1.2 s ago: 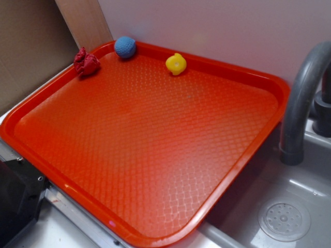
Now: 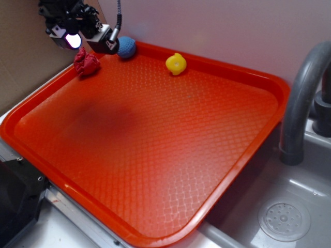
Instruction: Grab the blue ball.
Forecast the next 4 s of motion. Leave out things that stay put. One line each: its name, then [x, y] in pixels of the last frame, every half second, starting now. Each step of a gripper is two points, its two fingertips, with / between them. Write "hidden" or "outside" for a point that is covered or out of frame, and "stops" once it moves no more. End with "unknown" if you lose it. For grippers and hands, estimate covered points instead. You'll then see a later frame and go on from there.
blue ball: [125, 47] [125, 47] [125, 47] [125, 47] [125, 47] [124, 47] [123, 47] [122, 47] [113, 43]
robot's right gripper: [96, 55]/[124, 60] [96, 54]/[124, 59] [101, 52]/[129, 56] [112, 50]/[139, 55] [126, 52]/[150, 58] [133, 59]/[155, 68] [139, 59]/[156, 66] [139, 58]/[153, 64] [134, 58]/[148, 63]

